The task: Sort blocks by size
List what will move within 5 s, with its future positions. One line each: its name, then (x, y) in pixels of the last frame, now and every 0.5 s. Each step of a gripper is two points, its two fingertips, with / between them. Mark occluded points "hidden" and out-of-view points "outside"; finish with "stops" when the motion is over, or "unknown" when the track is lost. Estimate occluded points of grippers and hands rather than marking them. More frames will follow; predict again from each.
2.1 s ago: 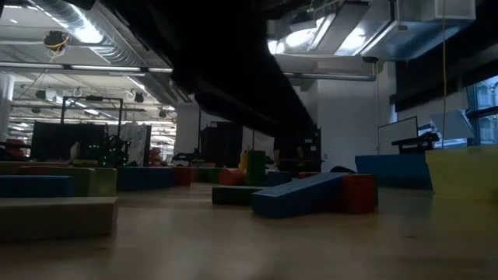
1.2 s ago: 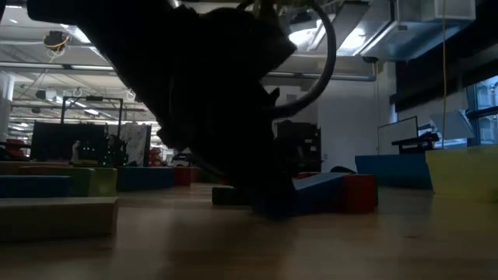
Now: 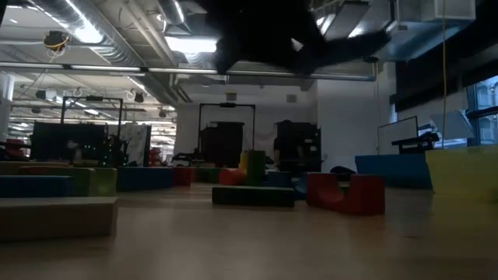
long blue plank block: (352, 48) (382, 28) (390, 50) (402, 38) (405, 33) hidden hidden hidden hidden hidden hidden
robot's left gripper: (312, 70)/(324, 56) (371, 47)/(382, 34) (377, 72)/(386, 58) (387, 61)/(393, 43) (390, 56)/(396, 37) (386, 60)/(393, 36) (227, 95)/(229, 75) (43, 95)/(43, 88) outside outside outside
robot's right gripper: outside outside outside (422, 36)/(389, 21) (412, 43)/(393, 36) (421, 51)/(412, 49) (496, 102)/(488, 100) outside outside outside outside

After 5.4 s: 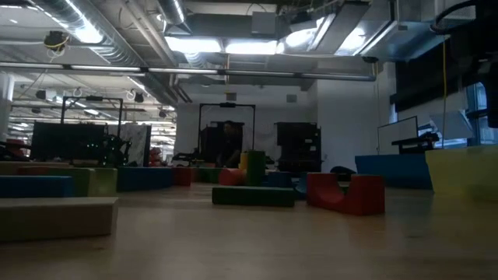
small yellow block: hidden hidden hidden hidden (28, 119) (121, 78) (237, 26) (284, 7) (291, 3) (297, 2) (300, 2)
robot's left gripper: outside outside outside outside outside (161, 90)/(172, 78) (253, 36)/(259, 26) outside outside outside outside
robot's right gripper: outside/(496, 128) outside/(496, 129) outside/(496, 129) outside/(496, 129) outside/(489, 128) (440, 109)/(429, 107) (375, 40)/(368, 50) outside outside outside outside

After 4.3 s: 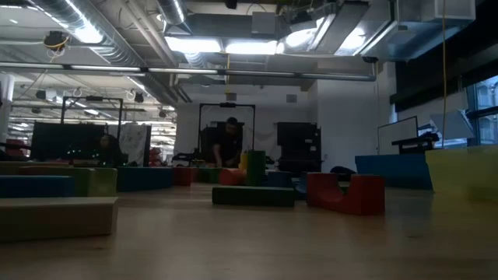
small yellow block: (294, 2) (300, 2) (300, 2) (327, 57) (356, 108) (379, 127) hidden hidden hidden hidden hidden
long blue rectangular block: (144, 179) (144, 179) (144, 179) (144, 179) (144, 179) (144, 179) (144, 179) (144, 179) (144, 179) (144, 179) (154, 177)
robot's left gripper: outside outside outside (294, 32)/(305, 18) (268, 89)/(277, 83) (267, 91)/(275, 85) (260, 99)/(269, 93) (189, 131)/(197, 125) (143, 154)/(155, 156) (134, 171)/(144, 175) (140, 180)/(144, 182)
robot's right gripper: outside outside outside (291, 18)/(292, 22) (344, 110)/(347, 105) (363, 133)/(367, 130) stops

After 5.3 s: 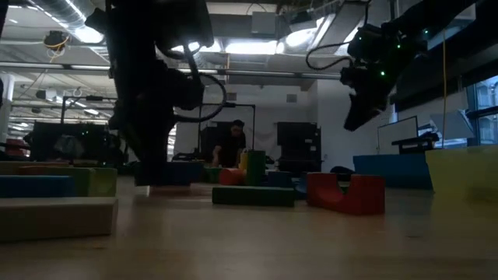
long blue rectangular block: (169, 173) (219, 127) (274, 76) (287, 51) (295, 57) (306, 69) (358, 108) (421, 117) (477, 124) hidden hidden
robot's left gripper: (159, 174)/(161, 175) (215, 130)/(217, 127) (268, 86)/(271, 82) (284, 62)/(287, 56) (293, 66)/(296, 61) (290, 73)/(292, 68) (267, 105)/(274, 97) (267, 105)/(274, 97) (259, 109)/(266, 102) (187, 148)/(192, 148) (176, 150)/(181, 152)
robot's right gripper: (344, 127)/(350, 130) (336, 88)/(330, 104) (322, 60)/(309, 76) (310, 28)/(297, 49) (300, 39)/(295, 48) (308, 54)/(305, 59) (367, 100)/(365, 103) (452, 113)/(450, 113) (473, 110)/(470, 110) (466, 111)/(462, 112) (452, 113)/(449, 114)

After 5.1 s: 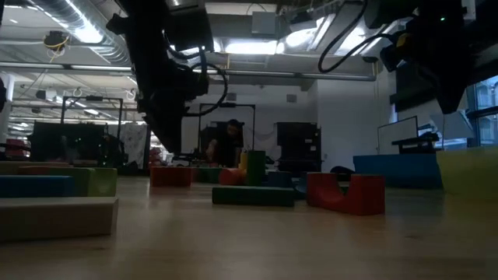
red arch block: (170, 176) (166, 177) (163, 166) (212, 118) (249, 79) (252, 72) (252, 69) (253, 67) (256, 60) (264, 41) (266, 33)
robot's left gripper: (173, 151)/(177, 153) (159, 172)/(164, 176) (157, 179)/(158, 179) (216, 129)/(217, 129) (256, 87)/(257, 86) (257, 82)/(259, 80) (256, 83)/(258, 81) (258, 80)/(260, 78) (263, 70)/(265, 68) (271, 56)/(272, 54) (274, 44)/(276, 41)
robot's right gripper: (452, 113)/(449, 114) (451, 113)/(448, 114) (389, 105)/(387, 109) (325, 70)/(325, 78) (304, 48)/(304, 57) (288, 47)/(290, 57) (286, 49)/(288, 63) (287, 44)/(280, 59) (280, 37)/(272, 48) (271, 22)/(265, 34) (265, 28)/(259, 39)

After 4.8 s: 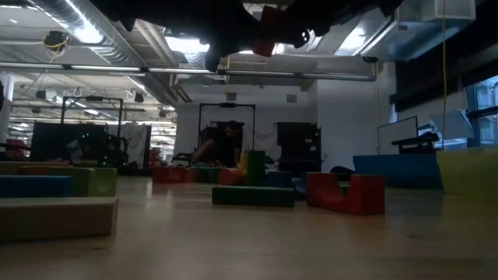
red arch block: (267, 31) (265, 37) (304, 40) (343, 43) (383, 47) hidden hidden hidden hidden hidden hidden
robot's left gripper: (275, 44)/(276, 41) (273, 48)/(274, 45) (273, 49)/(274, 45) (263, 72)/(268, 61) (241, 103)/(246, 95) (242, 103)/(247, 95) (241, 104)/(247, 95) (215, 128)/(225, 126) (173, 153)/(185, 155) (167, 167)/(178, 169) (167, 181)/(178, 184)
robot's right gripper: (268, 27)/(262, 39) (265, 23)/(259, 35) (265, 24)/(260, 33) (274, 38)/(269, 47) (380, 27)/(369, 50) outside outside outside outside outside outside

